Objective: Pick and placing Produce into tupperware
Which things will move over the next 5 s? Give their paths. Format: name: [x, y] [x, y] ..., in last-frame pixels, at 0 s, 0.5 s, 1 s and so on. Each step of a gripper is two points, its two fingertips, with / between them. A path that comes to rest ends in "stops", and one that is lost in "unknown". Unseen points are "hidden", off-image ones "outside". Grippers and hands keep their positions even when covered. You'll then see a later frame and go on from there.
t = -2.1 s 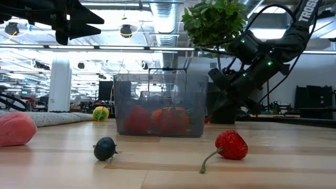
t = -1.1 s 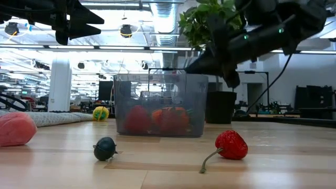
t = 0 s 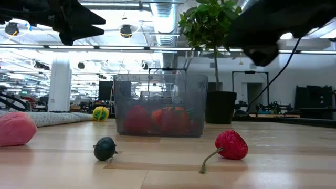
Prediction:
red chili pepper: [230, 146] [230, 146] [230, 146] [230, 146] [231, 143] [225, 131] [198, 77] [186, 8] [175, 42] [169, 63] hidden
translucent gray plastic bin: [161, 105] [161, 105] [161, 105] [161, 105] [161, 105] [161, 105] [159, 105] [153, 105] stops
robot's left gripper: [105, 32]/[106, 23] [105, 32]/[106, 24] [105, 32]/[106, 24] [105, 32]/[106, 24] [105, 32]/[106, 24] [105, 32]/[106, 24] [105, 32]/[106, 24] [105, 32]/[106, 24] [105, 32]/[106, 24] [105, 33]/[106, 24] [97, 47]/[93, 34]
robot's right gripper: [228, 34]/[221, 48] [277, 50]/[261, 68] [284, 121]/[238, 133] [248, 148]/[213, 149] [239, 155]/[220, 155] [246, 144]/[233, 147] [185, 81]/[180, 89] [180, 7]/[179, 16] [166, 58]/[168, 61] [161, 58]/[169, 67] [169, 40]/[175, 50]

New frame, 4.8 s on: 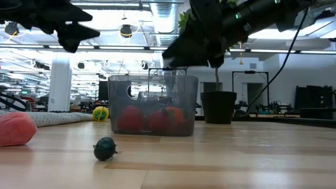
pink plush produce: [13, 129] [13, 129] [13, 129] [13, 129] [14, 129] [18, 128] [55, 107] [108, 74] [136, 42] [152, 37] [148, 61]
robot's left gripper: [100, 34]/[93, 21] [97, 54]/[92, 39] [65, 79]/[46, 54] [45, 120]/[5, 103] [35, 134]/outside [36, 134]/[13, 131] [47, 116]/[33, 109] [115, 82]/[110, 69] [155, 7]/outside [157, 45]/[158, 39] [151, 67]/[152, 61]
robot's right gripper: [164, 58]/[172, 66] [194, 6]/[196, 20] [231, 25]/[233, 35] [233, 31]/[236, 41] [233, 31]/[236, 41] [233, 31]/[236, 41] [233, 31]/[235, 41] [233, 31]/[235, 41] [233, 31]/[236, 41] [233, 31]/[236, 41] [230, 40]/[233, 48]

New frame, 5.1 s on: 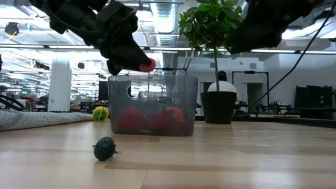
robot's left gripper: [149, 70]/[150, 64] [148, 73]/[151, 64] [157, 21]/[155, 6] outside outside outside [105, 0]/outside [105, 13]/outside [104, 1]/outside stops
robot's right gripper: [228, 44]/[231, 51] [226, 43]/[230, 51] [219, 14]/[218, 29] [203, 24]/[199, 40] [182, 56]/[178, 72] [160, 48]/[160, 72] [161, 43]/[161, 70] [109, 81]/[127, 101] [114, 134]/[135, 137] [110, 130]/[132, 136] [83, 149]/[117, 151]

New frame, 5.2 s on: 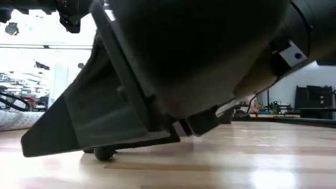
robot's left gripper: [104, 2]/outside [104, 2]/outside [104, 2]/outside [104, 2]/outside [104, 2]/outside [104, 9]/outside [105, 13]/outside [104, 17]/[98, 1] [106, 16]/[102, 1] [120, 31]/[120, 18] [122, 53]/[128, 42]
robot's right gripper: [58, 176]/[102, 165] outside/[118, 175] outside/[126, 181] [92, 157]/[103, 151] [116, 12]/[121, 16] [143, 72]/[146, 72] [138, 73]/[148, 77] outside outside outside/[277, 16] outside/[297, 3]

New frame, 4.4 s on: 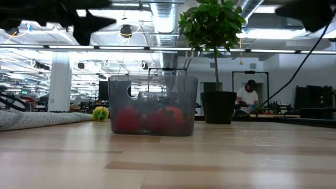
robot's left gripper: [117, 20]/[113, 5] [122, 53]/[128, 43] [117, 57]/[124, 47] [110, 69]/[123, 54] [105, 74]/[120, 58] [99, 74]/[118, 66] [94, 81]/[117, 81] [94, 84]/[117, 83] [91, 90]/[114, 89] [88, 112]/[111, 114] [87, 115]/[108, 117]
robot's right gripper: outside/[277, 8] outside outside/[301, 9] outside/[294, 14] outside/[290, 16] outside/[290, 18] outside/[296, 24] outside/[290, 24] outside/[298, 21] stops

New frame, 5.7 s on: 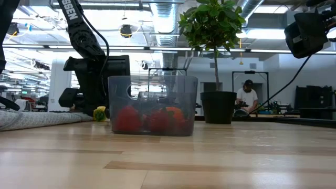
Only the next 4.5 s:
yellow plush pineapple: [101, 114] hidden hidden [150, 75] [160, 62] [161, 59] [156, 87] [157, 115] stops
robot's left gripper: [94, 116]/[107, 117] [102, 112]/[114, 114] [125, 97]/[135, 101] [148, 77]/[158, 80] [162, 62]/[172, 62] [160, 60]/[171, 55] [147, 77]/[161, 73] [142, 70]/[155, 71] [142, 76]/[148, 78] [148, 52]/[152, 45]
robot's right gripper: outside/[298, 20] outside/[298, 21] outside/[304, 20] outside/[305, 19] outside/[305, 19] outside/[305, 19] outside/[305, 19] outside/[305, 19] outside/[305, 25] outside/[298, 27]

